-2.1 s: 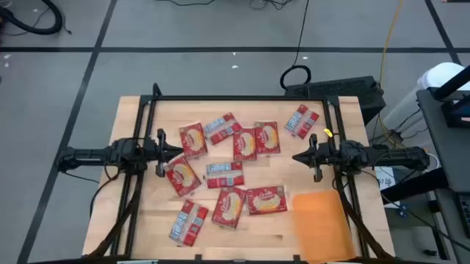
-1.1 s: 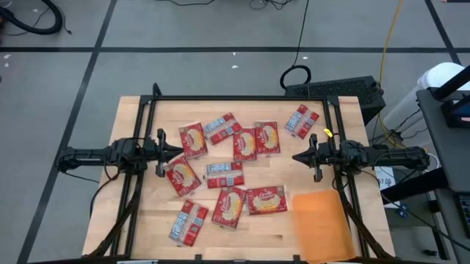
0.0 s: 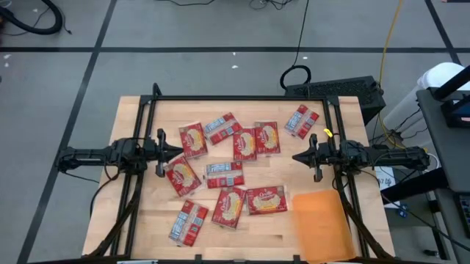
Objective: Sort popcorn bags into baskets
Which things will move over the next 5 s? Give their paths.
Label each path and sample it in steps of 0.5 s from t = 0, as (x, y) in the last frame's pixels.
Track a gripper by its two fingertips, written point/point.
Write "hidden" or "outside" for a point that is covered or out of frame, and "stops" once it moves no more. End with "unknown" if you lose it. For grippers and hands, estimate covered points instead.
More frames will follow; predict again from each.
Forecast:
robot's right gripper: (292, 159)/(292, 159) (292, 159)/(292, 159) (292, 159)/(292, 159) (292, 158)/(292, 158) (294, 165)/(294, 165) (284, 175)/(284, 174) (281, 186)/(285, 181) (283, 191)/(287, 186) (283, 187)/(283, 187) (275, 178)/(275, 178) (274, 182)/(275, 178)

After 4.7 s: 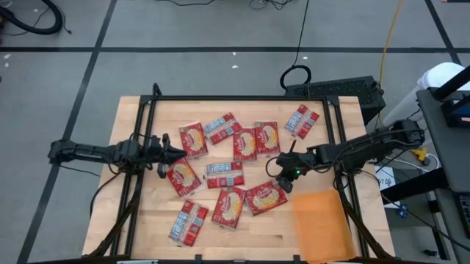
red popcorn bag: (266, 197) (266, 197) (266, 197) (266, 195) (266, 192) (265, 190) stops
robot's left gripper: (187, 153)/(187, 154) (193, 157)/(193, 159) (197, 158)/(197, 160) (210, 155)/(210, 159) (242, 167)/(243, 176) (254, 175)/(257, 185) (257, 180)/(258, 187) (259, 179)/(259, 179) (256, 177)/(256, 177) (256, 180)/(256, 181) (256, 178)/(256, 183)
robot's right gripper: (276, 179)/(276, 179) (272, 182)/(274, 174) (273, 181)/(273, 179) (271, 175)/(271, 175) (271, 171)/(271, 171) (269, 169)/(269, 169) (265, 169)/(265, 169) (266, 168)/(266, 166) (274, 172)/(276, 165) (269, 182)/(270, 178) (270, 185)/(270, 185)

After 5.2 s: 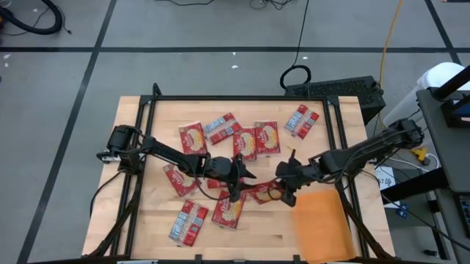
red popcorn bag: (263, 191) (287, 201) (308, 209) (312, 212) (316, 214) (318, 215) (321, 219) (323, 228) (321, 236) (319, 245) (319, 244)
robot's left gripper: (256, 177)/(256, 186) (254, 180)/(254, 192) (253, 189)/(252, 201) stops
robot's right gripper: (276, 187)/(276, 187) (292, 194)/(292, 194) (324, 203)/(324, 203) (324, 209)/(325, 209) (319, 212)/(320, 212) (321, 210)/(321, 210) (325, 217)/(325, 217) (325, 227)/(325, 227) (327, 237)/(328, 237) (327, 242)/(328, 242) (331, 243)/(334, 242)

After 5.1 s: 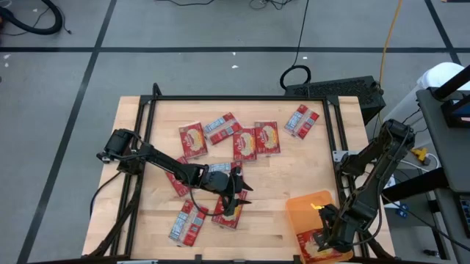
red popcorn bag: (229, 208) (229, 208) (229, 208) (229, 208) (229, 208) (229, 208) (231, 208) (238, 214) (242, 220) stops
robot's left gripper: (253, 189)/(251, 202) (252, 189)/(251, 202) (229, 170)/(231, 181) (214, 188)/(217, 199) (215, 219)/(217, 231) (213, 211)/(217, 221) (214, 209)/(218, 219) (224, 213)/(225, 219) (228, 209)/(228, 209) (223, 205)/(223, 206) (222, 204)/(222, 213)
robot's right gripper: (335, 244)/(340, 242) (315, 226)/(319, 224) (281, 211)/(283, 207) (265, 196)/(268, 192) (252, 200)/(255, 195) (252, 207)/(254, 202) (251, 206)/(253, 201) (247, 204)/(248, 198) (244, 194)/(246, 189) (246, 199)/(247, 194) (246, 202)/(248, 197)

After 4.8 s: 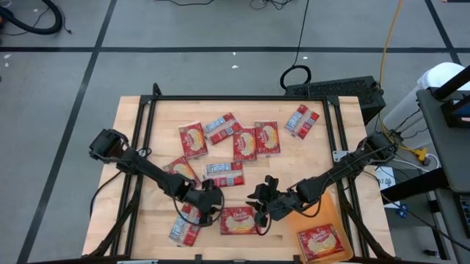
red popcorn bag: (240, 221) (245, 221) (244, 223) (238, 220) (235, 218) (235, 218) (241, 217) (264, 220) (286, 223) (314, 213) (317, 212)
robot's left gripper: (221, 205)/(221, 210) (224, 205)/(224, 215) (225, 209)/(225, 210) (223, 206)/(223, 206) (221, 206)/(221, 206) (223, 207)/(223, 207) (224, 203)/(223, 209) (223, 199)/(222, 211) (218, 207)/(217, 220) stops
robot's right gripper: (246, 201)/(248, 197) (246, 202)/(248, 197) (247, 202)/(248, 198) (250, 213)/(251, 209) (250, 211)/(252, 200) (251, 209)/(251, 208) (255, 208)/(255, 208) (269, 204)/(269, 204) (298, 215)/(298, 215) (332, 201)/(332, 201) (325, 206)/(325, 206)

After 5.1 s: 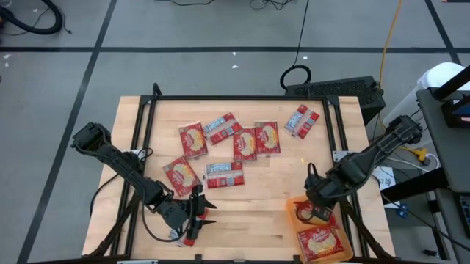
red and blue popcorn bag: (225, 175) (225, 175) (225, 175) (225, 175) (225, 175) (225, 175) (225, 175) (226, 175) (227, 178) (228, 183) (230, 187)
robot's left gripper: (217, 208)/(216, 221) (217, 208)/(216, 221) (217, 208)/(216, 222) (215, 201)/(216, 214) (206, 196)/(207, 208) (207, 195)/(209, 206) (213, 180)/(215, 191) (214, 181)/(216, 191) (218, 188)/(218, 188) (219, 193)/(219, 193) (222, 198)/(222, 198)
robot's right gripper: (324, 205)/(324, 205) (321, 199)/(322, 197) (308, 194)/(311, 189) (268, 185)/(269, 180) (241, 195)/(242, 189) (233, 203)/(234, 197) (235, 206)/(236, 200) (236, 208)/(237, 202) (237, 209)/(238, 203) (238, 207)/(239, 200) (239, 204)/(241, 189)

